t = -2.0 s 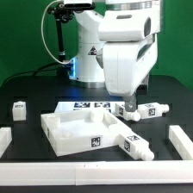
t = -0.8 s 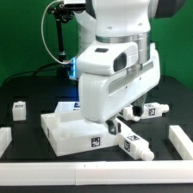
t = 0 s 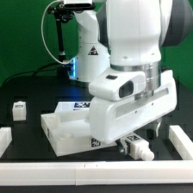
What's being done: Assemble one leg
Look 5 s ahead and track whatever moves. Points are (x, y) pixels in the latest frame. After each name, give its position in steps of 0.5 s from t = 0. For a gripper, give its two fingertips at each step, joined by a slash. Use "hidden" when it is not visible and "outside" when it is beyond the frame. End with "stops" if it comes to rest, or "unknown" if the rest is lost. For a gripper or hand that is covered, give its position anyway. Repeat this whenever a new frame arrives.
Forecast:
white table leg with tags: (136, 145) (137, 144) (141, 136) (119, 109) (113, 105) (89, 91) (80, 90) (51, 99) (50, 106) stops
gripper: (128, 152)/(150, 139) (130, 155)/(143, 147) (134, 144)/(143, 138) (116, 114)/(126, 110) (114, 114)/(124, 109) (79, 92)/(90, 90) (76, 95)/(86, 92) (47, 103)/(57, 101) (45, 111)/(55, 109) (43, 106)/(64, 101) (47, 102)/(74, 95)

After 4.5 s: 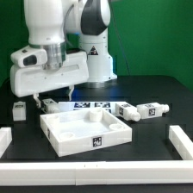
white square tabletop: (86, 131) (86, 131) (86, 131) (86, 131) (86, 131) (86, 131) (102, 137) (120, 144) (142, 146) stops
gripper: (43, 106)/(64, 101) (47, 102)/(74, 95) (41, 106)/(69, 99) (30, 130)/(59, 121) (35, 139)/(64, 131) (42, 137)/(57, 133) (48, 137)/(50, 136) (74, 145)/(77, 145) (97, 150)/(100, 150) (92, 150)/(105, 150) (82, 137)/(116, 137)

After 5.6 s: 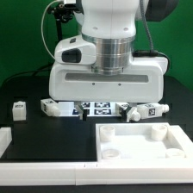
gripper: (87, 120)/(121, 121) (98, 110)/(130, 113) (111, 107)/(142, 110) (67, 99)/(98, 98) (64, 98)/(95, 97) (18, 92)/(48, 87) (15, 97)/(44, 92) (0, 103)/(28, 98) (1, 110)/(27, 107) (1, 111)/(28, 109) (7, 114)/(29, 112)

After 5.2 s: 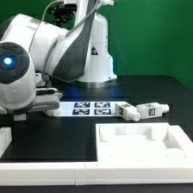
white table leg with tags: (20, 111) (36, 98) (58, 90) (82, 84) (101, 85) (125, 89) (147, 93) (160, 106) (173, 119) (180, 131) (178, 135)
gripper: (11, 113)/(26, 112) (22, 104)/(34, 102) (34, 98)/(47, 96) (78, 82)/(91, 82) (85, 80)/(99, 80) (131, 77)/(147, 76) (135, 77)/(152, 76) (160, 95)/(178, 95) (162, 99)/(179, 99) (174, 117)/(191, 117) (172, 123)/(188, 123)

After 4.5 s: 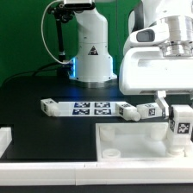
white table leg with tags: (180, 131) (178, 135) (179, 136) (179, 136) (178, 136) (178, 136) (176, 135) (174, 136) (177, 136) (177, 136) (179, 136)
gripper: (174, 117)/(191, 117) (172, 123)/(188, 123) (172, 123)/(188, 123) (162, 116)/outside (164, 122)/outside (170, 124)/(191, 124) (171, 123)/(188, 126) (171, 122)/(180, 127) (171, 122)/(182, 128) (165, 123)/outside (163, 125)/outside

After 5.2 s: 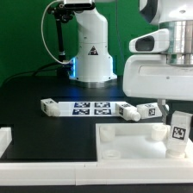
white table leg with tags: (179, 136) (177, 137) (176, 138) (177, 138) (177, 138) (177, 138) (174, 138) (175, 139) stops
gripper: (172, 125)/outside (171, 125)/(185, 129) (172, 125)/(179, 131) (160, 124)/(191, 131) (163, 126)/outside (173, 127)/outside (170, 127)/(184, 131) (177, 127)/(182, 133) (168, 127)/outside (162, 129)/outside (169, 132)/(190, 133)

